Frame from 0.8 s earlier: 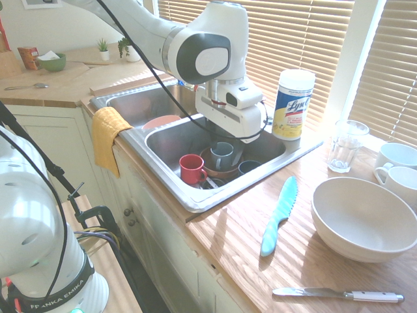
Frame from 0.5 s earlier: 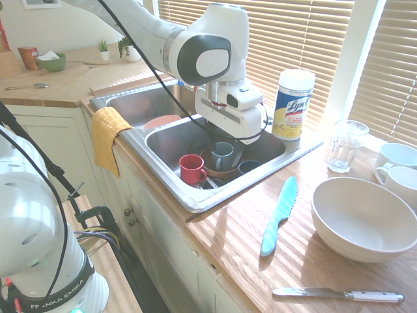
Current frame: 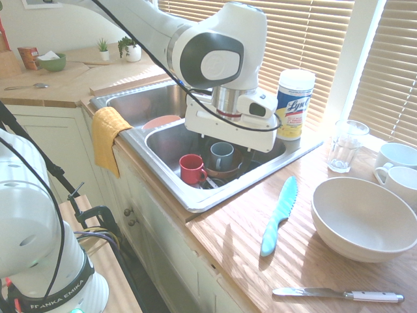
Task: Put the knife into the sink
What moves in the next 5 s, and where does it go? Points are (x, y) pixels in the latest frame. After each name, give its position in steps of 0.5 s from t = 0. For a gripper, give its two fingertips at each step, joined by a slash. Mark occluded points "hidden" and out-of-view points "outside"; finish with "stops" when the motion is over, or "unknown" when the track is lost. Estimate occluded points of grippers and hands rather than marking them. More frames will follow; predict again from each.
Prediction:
light blue plastic knife: (280, 214) (280, 214) (280, 214) (280, 214) (278, 212) (275, 212) (274, 213) (276, 188) (265, 174) (243, 170) (221, 165)
gripper: (239, 175)/(209, 165) (270, 205)/(234, 197) (287, 223)/(252, 213) (289, 228)/(254, 217) (285, 223)/(257, 213) (280, 222)/(264, 217) (277, 226)/(272, 223) (275, 209)/(270, 207) (272, 172)/(267, 170) (230, 147)/(227, 146) (216, 164)/(214, 163)

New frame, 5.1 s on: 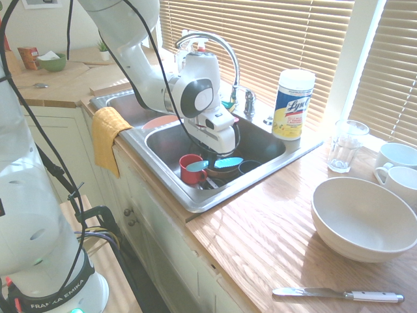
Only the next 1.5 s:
light blue plastic knife: (215, 164) (210, 172) (215, 179) (222, 182)
gripper: (212, 166)/(210, 165) (207, 176)/(205, 174) (201, 186)/(199, 184) (204, 183)/(198, 178)

